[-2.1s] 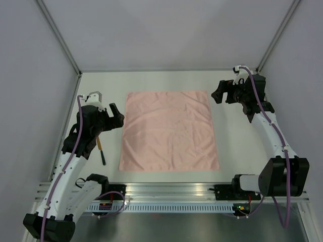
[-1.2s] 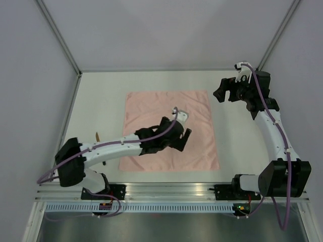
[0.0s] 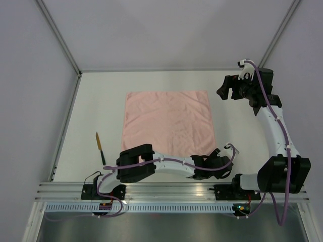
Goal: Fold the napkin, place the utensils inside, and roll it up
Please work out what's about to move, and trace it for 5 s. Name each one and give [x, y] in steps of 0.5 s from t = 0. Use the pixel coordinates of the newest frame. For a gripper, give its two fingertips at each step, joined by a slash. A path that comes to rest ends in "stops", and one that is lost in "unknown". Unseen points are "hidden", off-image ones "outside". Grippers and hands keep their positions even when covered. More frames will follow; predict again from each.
pink cloth napkin: [169, 131] [170, 132] [172, 134] [173, 136] [172, 135] [165, 130] [160, 126] [160, 125] [159, 124] stops
robot's left gripper: [215, 162]/[222, 169] [217, 165]/[219, 167] [218, 167]/[218, 167] [223, 165]/[223, 165] [200, 136]/[200, 136] [176, 112]/[176, 112] [158, 103]/[158, 103] [151, 98]/[151, 98] [146, 95]/[146, 95] [143, 94]/[143, 94] [142, 94]/[142, 94]

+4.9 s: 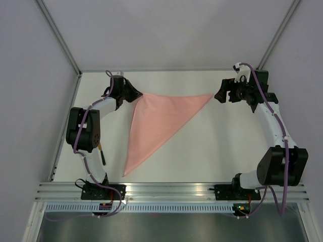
gold knife with dark handle: [100, 149] [100, 149] [100, 149] [100, 149] [100, 149] [100, 149] [100, 149] [101, 147] [103, 143] [103, 142] [107, 126]
robot's left gripper: [142, 94]/[142, 94] [142, 96]/[142, 96] [137, 97]/[142, 92] [126, 89]/[133, 83] [115, 113]/[122, 107] [99, 139]/[106, 131] [100, 155]/[105, 146] [100, 154]/[104, 149] [103, 146]/[105, 144] [104, 143]/[104, 143] [107, 126]/[107, 126]
robot's right gripper: [216, 96]/[229, 94] [216, 96]/[228, 94] [215, 97]/[228, 95] [207, 100]/[219, 96] [200, 105]/[212, 99] [195, 114]/[204, 109] [194, 118]/[203, 114] [194, 118]/[202, 114] [194, 119]/[203, 114] [196, 119]/[204, 114] [197, 112]/[206, 107]

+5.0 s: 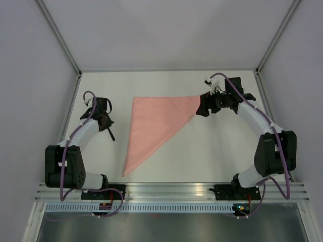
gold knife with dark handle: [107, 126] [147, 117] [169, 119] [172, 126] [173, 129] [173, 131] stops
robot's left gripper: [107, 126]/[107, 126] [147, 106]/[147, 106] [169, 122]/[169, 122] [172, 129]/[172, 129] [173, 130]/[173, 130] [173, 132]/[173, 132] [171, 132]/[174, 134] [170, 126]/[176, 129] [133, 89]/[142, 89] [100, 93]/[110, 90] [97, 96]/[108, 93]
robot's right gripper: [197, 112]/[206, 107] [205, 105]/[215, 100] [216, 100]/[228, 97] [216, 102]/[227, 99] [216, 103]/[227, 100] [216, 103]/[227, 100] [216, 103]/[227, 100] [216, 103]/[227, 101] [183, 118]/[191, 109] [139, 157]/[141, 146] [130, 176]/[129, 168]

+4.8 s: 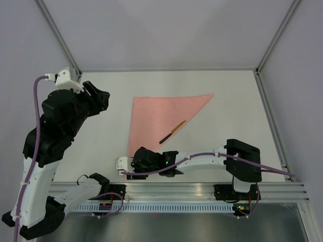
pink cloth napkin: [157, 123] [157, 123] [157, 123] [157, 123] [157, 123] [158, 122] [160, 120] [162, 117] [165, 115] stops
robot's left gripper: [98, 96]/[108, 93] [95, 97]/[106, 93] [94, 100]/[105, 96] [95, 101]/[106, 98] [96, 102]/[107, 98] [97, 102]/[107, 98] [101, 101]/[111, 97] [111, 96]/[121, 94] [125, 98]/[134, 96] [132, 102]/[142, 100] [137, 105]/[146, 104]
robot's right gripper: [132, 174]/[132, 165] [126, 175]/[125, 168] [126, 178]/[125, 172] [125, 175]/[125, 171] [125, 174]/[125, 174] [125, 169]/[125, 169] [126, 148]/[126, 148] [152, 122]/[152, 122] [174, 114]/[174, 114] [182, 115]/[182, 115] [185, 118]/[185, 118]

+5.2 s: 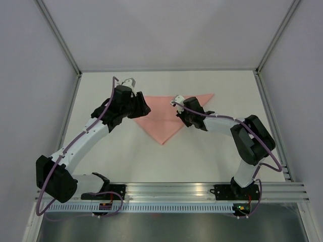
pink cloth napkin: [166, 113] [166, 113] [166, 113] [166, 114] [166, 114] [166, 114] [165, 114] [161, 116] [159, 117] stops
robot's left gripper: [142, 111]/[150, 110] [152, 122]/[159, 120] [157, 128]/[165, 127] [162, 127]/[169, 126] [164, 125]/[172, 124] [164, 125]/[172, 125] [162, 121]/[170, 120] [149, 113]/[155, 111] [141, 115]/[147, 112] [139, 120]/[146, 117] [137, 125]/[144, 122]
robot's right gripper: [185, 119]/[185, 119] [186, 118]/[186, 118] [189, 112]/[193, 109] [207, 97]/[214, 97] [209, 97]/[215, 100] [210, 97]/[210, 97] [207, 91]/[207, 91] [181, 105]/[181, 105] [163, 127]/[163, 127] [161, 138]/[161, 137] [162, 141]/[163, 135]

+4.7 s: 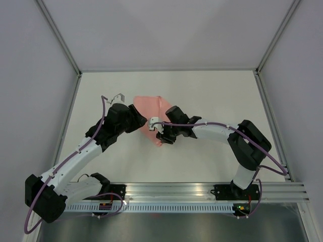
pink cloth napkin: [158, 118] [158, 118] [158, 118] [158, 118] [161, 118] [164, 116] [168, 116] stops
robot's left gripper: [138, 123]/[146, 119] [137, 130]/[137, 129] [131, 131]/[131, 131] [133, 123]/[133, 123] [137, 117]/[137, 117] [144, 108]/[144, 108] [152, 104]/[152, 104] [147, 101]/[150, 100] [136, 94]/[141, 92] [125, 99]/[133, 96] [124, 98]/[132, 95]
robot's right gripper: [161, 142]/[162, 136] [168, 118]/[170, 114] [183, 111]/[184, 111] [185, 114]/[186, 114] [187, 120]/[187, 120] [186, 127]/[186, 127] [186, 125]/[187, 125] [186, 125]/[187, 124] [180, 126]/[183, 119] [170, 141]/[171, 131] [164, 139]/[165, 130]

